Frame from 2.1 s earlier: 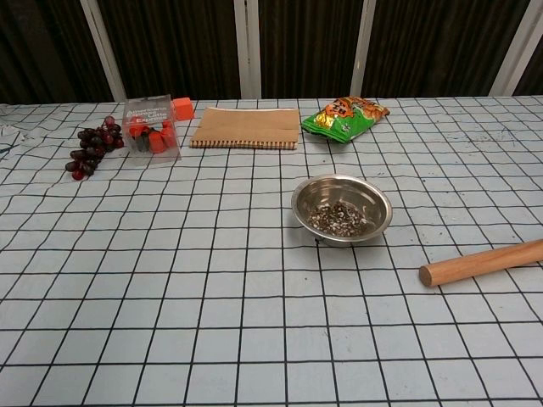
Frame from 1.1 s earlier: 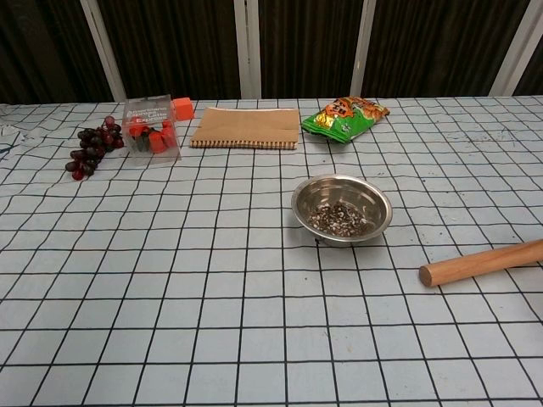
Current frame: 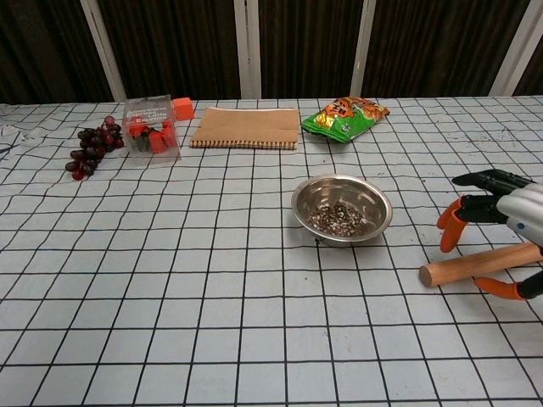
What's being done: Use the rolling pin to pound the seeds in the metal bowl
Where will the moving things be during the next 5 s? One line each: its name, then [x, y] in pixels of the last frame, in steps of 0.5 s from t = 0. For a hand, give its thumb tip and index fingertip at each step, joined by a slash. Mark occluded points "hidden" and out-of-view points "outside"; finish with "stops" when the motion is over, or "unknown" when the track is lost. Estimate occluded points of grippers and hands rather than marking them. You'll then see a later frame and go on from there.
wooden rolling pin: [512, 256] [512, 256] [511, 256] [512, 258] [517, 265] [522, 259] [522, 228] [514, 184] [511, 114] [463, 82] [402, 84]
five-fingered robot hand: [475, 282]/[445, 249] [461, 287]/[432, 256] [456, 288]/[430, 262] [453, 290]/[434, 268] [454, 291]/[441, 270] [457, 273]/[447, 249] [460, 226]/[454, 198] [469, 150]/[472, 115] [496, 51]/[512, 23] [475, 3]/[494, 0] [420, 0]/[443, 0]

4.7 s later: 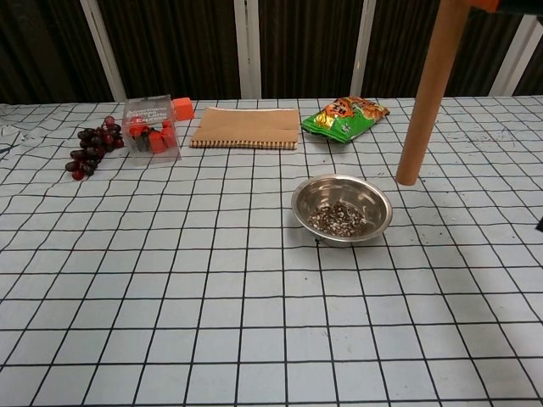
wooden rolling pin: [434, 78] [380, 88] [364, 112] [352, 132] [353, 123] [355, 115] [353, 134] [371, 97] [476, 93] hidden hidden
five-fingered robot hand: [458, 0]/[479, 0] [395, 0]/[418, 0] [373, 35]/[398, 25] [357, 63]/[383, 46] [358, 55]/[383, 38] [360, 47]/[386, 30] [356, 68]/[381, 51] [377, 25]/[402, 18] [467, 34]/[489, 6] outside outside

